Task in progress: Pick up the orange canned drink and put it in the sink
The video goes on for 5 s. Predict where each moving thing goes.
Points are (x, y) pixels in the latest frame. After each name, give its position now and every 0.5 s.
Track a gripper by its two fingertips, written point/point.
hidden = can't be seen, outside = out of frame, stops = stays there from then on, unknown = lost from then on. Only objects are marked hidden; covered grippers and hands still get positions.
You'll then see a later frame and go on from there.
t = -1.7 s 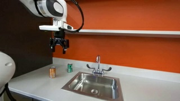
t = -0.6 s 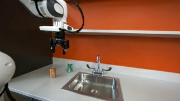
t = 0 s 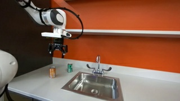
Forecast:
gripper: (63, 58)/(53, 57) (61, 59)/(51, 58) (61, 63)/(52, 62) (58, 66)/(49, 65) (54, 67)/(44, 66) (54, 68)/(45, 67) (56, 68)/(47, 68) (56, 69)/(47, 68) (56, 69)/(47, 69) stops

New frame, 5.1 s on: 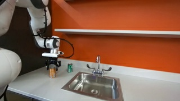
orange drink can: (53, 72) (53, 72) (53, 72) (53, 72) (54, 71) (54, 70) (57, 70) (60, 70) (64, 71) (69, 73) (73, 75)
gripper: (57, 70)/(48, 70) (57, 71)/(49, 70) (57, 71)/(49, 70) (56, 72)/(50, 71) (57, 72)/(51, 71) (57, 70)/(52, 69) (58, 68)/(52, 68) (62, 69)/(56, 68) (66, 70)/(61, 69) (71, 72)/(66, 71) (76, 74)/(71, 73)

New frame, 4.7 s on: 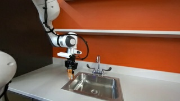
orange drink can: (71, 74) (75, 76) (78, 77) (81, 79) (83, 81) (84, 83) (84, 85) (82, 86) (81, 86) stops
gripper: (73, 73)/(68, 72) (78, 75)/(74, 73) (81, 77)/(77, 75) (83, 79)/(79, 77) (85, 81)/(81, 79) (86, 83)/(82, 81) (85, 85)/(81, 83) (84, 86)/(80, 84) (83, 87)/(79, 85) stops

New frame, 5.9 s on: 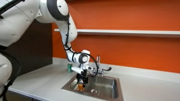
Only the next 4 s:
gripper: (84, 87)/(78, 84) (85, 85)/(79, 81) (86, 82)/(80, 79) (87, 80)/(79, 78) (85, 78)/(77, 76) (83, 76)/(75, 75) (79, 76)/(70, 75) (75, 79)/(66, 77) (74, 80)/(65, 78)

